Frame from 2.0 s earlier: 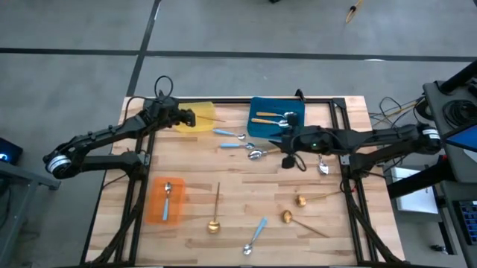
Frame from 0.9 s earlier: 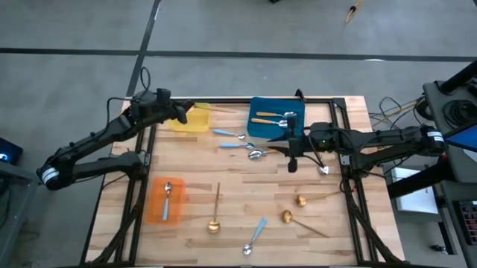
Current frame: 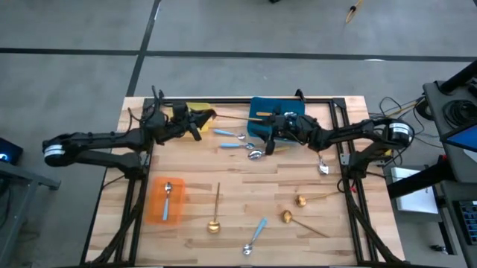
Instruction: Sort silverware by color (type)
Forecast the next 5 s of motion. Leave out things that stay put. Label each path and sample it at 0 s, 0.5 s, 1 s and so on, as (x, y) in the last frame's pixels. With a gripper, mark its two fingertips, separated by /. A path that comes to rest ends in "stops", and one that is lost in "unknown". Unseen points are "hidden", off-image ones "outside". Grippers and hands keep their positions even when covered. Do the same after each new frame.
gold long-handled spoon: (232, 117) (239, 121) (241, 120) (242, 121) (242, 121) (242, 121) (242, 121) (242, 122) (242, 121) (243, 119) (245, 118)
robot's left gripper: (213, 110)/(213, 110) (222, 114)/(223, 115) (225, 114)/(225, 115) (226, 115)/(226, 115) (226, 115)/(226, 115) (226, 115)/(226, 116) (226, 115)/(226, 115) (226, 115)/(226, 116) (225, 113)/(228, 118) (222, 111)/(228, 119) (216, 107)/(223, 115)
robot's right gripper: (249, 128)/(250, 121) (254, 127)/(255, 119) (255, 125)/(256, 119) (255, 124)/(256, 121) (255, 123)/(255, 123) (255, 125)/(256, 121) (255, 125)/(256, 121) (255, 124)/(255, 123) stops

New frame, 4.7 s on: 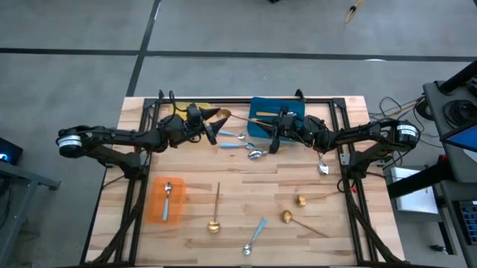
gold long-handled spoon: (243, 119) (247, 117) (244, 117) (244, 117) (244, 117) (244, 117) (244, 117) (244, 117) (244, 117) (240, 118) (222, 113)
robot's left gripper: (220, 109)/(227, 117) (217, 108)/(224, 116) (236, 119)/(242, 129) (242, 116)/(248, 126) (244, 111)/(248, 121) (245, 110)/(250, 119) (246, 110)/(249, 117) (247, 112)/(248, 116) (249, 117)/(249, 117) (245, 117)/(245, 117) (221, 115)/(221, 116)

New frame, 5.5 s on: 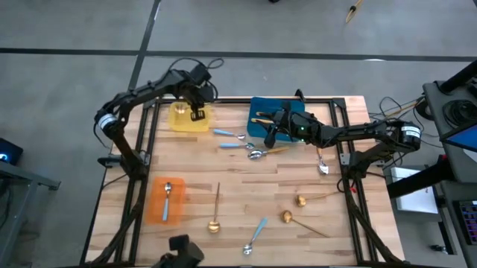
gold long-handled spoon: (196, 103) (195, 107) (193, 111) (191, 117) stops
robot's left gripper: (201, 106)/(201, 106) (201, 107)/(201, 107) (200, 110)/(200, 110) (197, 116)/(197, 116) (198, 115)/(199, 115) (196, 112)/(197, 114) (209, 119)/(210, 121) (208, 132)/(208, 135) (201, 126)/(202, 129) (203, 127)/(204, 131) (204, 128)/(205, 131)
robot's right gripper: (256, 119)/(258, 114) (257, 118)/(260, 113) (257, 118)/(259, 113) (257, 118)/(259, 113) (257, 118)/(260, 113) (258, 118)/(260, 112) (260, 123)/(263, 118) (268, 139)/(271, 135) (269, 143)/(272, 139) (284, 158)/(288, 155) (304, 165)/(308, 161)

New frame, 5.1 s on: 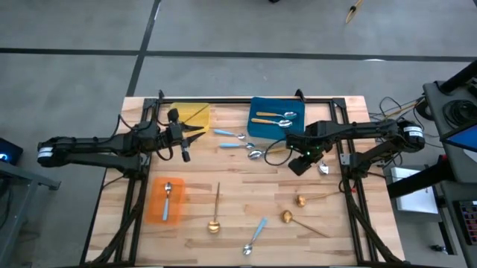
robot's left gripper: (204, 128)/(205, 131) (204, 128)/(205, 131) (205, 128)/(206, 131) (205, 128)/(206, 131) (205, 128)/(206, 131) (205, 128)/(206, 131) (205, 128)/(206, 131) (205, 128)/(206, 131) (206, 128)/(207, 131) (220, 138)/(221, 141) (236, 145)/(236, 147)
robot's right gripper: (304, 168)/(308, 164) (303, 172)/(307, 169) (279, 169)/(282, 167) (265, 167)/(268, 164) (251, 153)/(252, 149) (255, 157)/(255, 154) (234, 152)/(235, 148) (247, 158)/(248, 155) (251, 161)/(251, 157) (250, 158)/(250, 154) (258, 152)/(259, 148)

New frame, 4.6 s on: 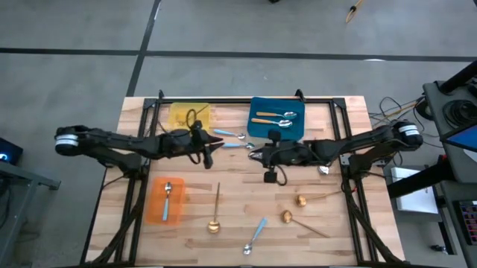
robot's left gripper: (223, 140)/(224, 142) (237, 146)/(237, 149) (242, 149)/(243, 151) (240, 145)/(241, 147) (239, 141)/(240, 144) stops
robot's right gripper: (251, 157)/(251, 152) (260, 152)/(261, 148) (267, 154)/(268, 150) (272, 147)/(273, 143) stops

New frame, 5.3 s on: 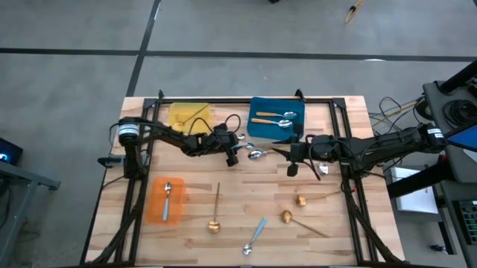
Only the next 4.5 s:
blue-handled spoon: (238, 145) (238, 145) (238, 145) (240, 145) (246, 147) (247, 162) (244, 162) (252, 160) (255, 158) (256, 159)
robot's left gripper: (240, 141)/(242, 146) (241, 143)/(242, 148) (240, 148)/(240, 148) (239, 146)/(239, 146) (250, 149)/(250, 149) (251, 165)/(251, 165) (252, 162)/(252, 162) (258, 162)/(258, 162) (258, 158)/(258, 158) (258, 156)/(258, 157)
robot's right gripper: (271, 148)/(272, 144) (271, 148)/(272, 144) (271, 148)/(272, 144) (271, 148)/(272, 144) (270, 154)/(270, 150) (270, 162)/(269, 158) (266, 167)/(265, 157) (256, 162)/(255, 152) (254, 155)/(254, 154) (255, 154)/(255, 154)

